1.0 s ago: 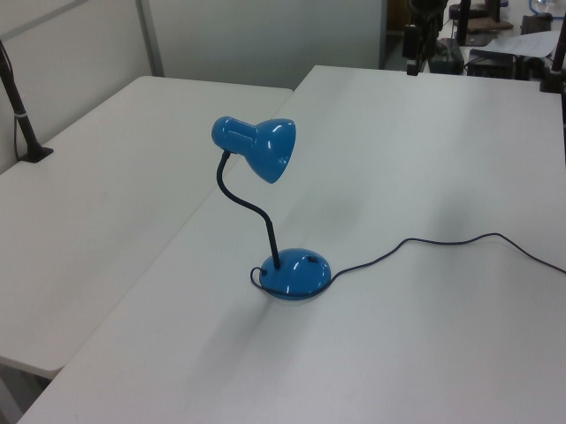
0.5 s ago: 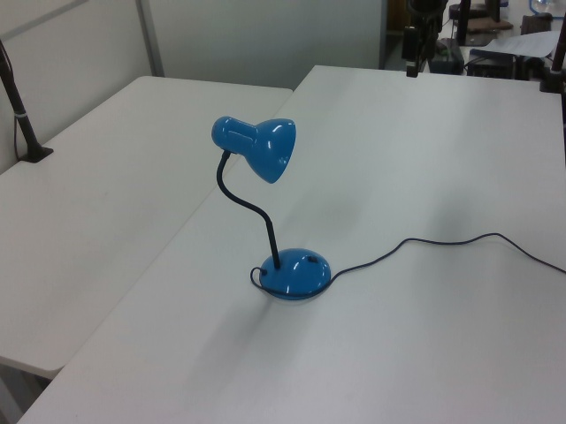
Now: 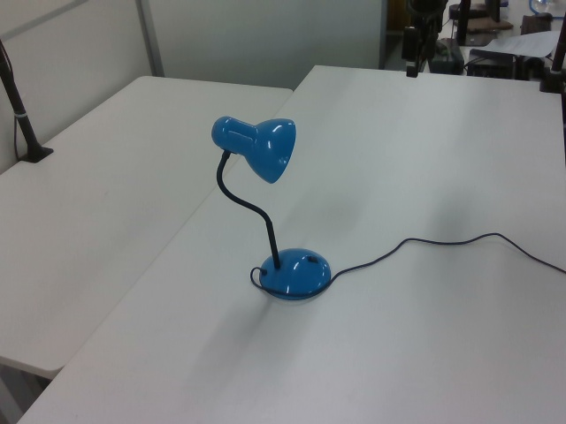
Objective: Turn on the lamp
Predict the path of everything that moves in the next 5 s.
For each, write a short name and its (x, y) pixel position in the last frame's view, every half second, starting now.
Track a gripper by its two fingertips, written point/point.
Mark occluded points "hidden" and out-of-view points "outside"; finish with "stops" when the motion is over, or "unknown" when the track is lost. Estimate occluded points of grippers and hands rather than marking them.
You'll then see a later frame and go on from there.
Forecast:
gripper: (429, 58)/(413, 76) (424, 68)/(418, 77) (419, 78)/(419, 78) (387, 142)/(387, 143) (365, 199)/(365, 199) (335, 235)/(335, 236) (317, 251)/(317, 251) (312, 257)/(312, 257) (305, 257)/(305, 258) (300, 250)/(300, 250) (299, 248)/(299, 249)

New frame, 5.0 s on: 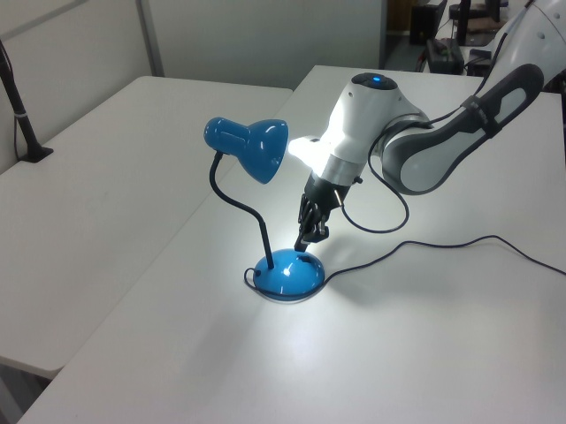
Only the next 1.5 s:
gripper: (299, 249)/(299, 250) (339, 210)/(339, 210) (396, 125)/(396, 125) (414, 96)/(413, 96)

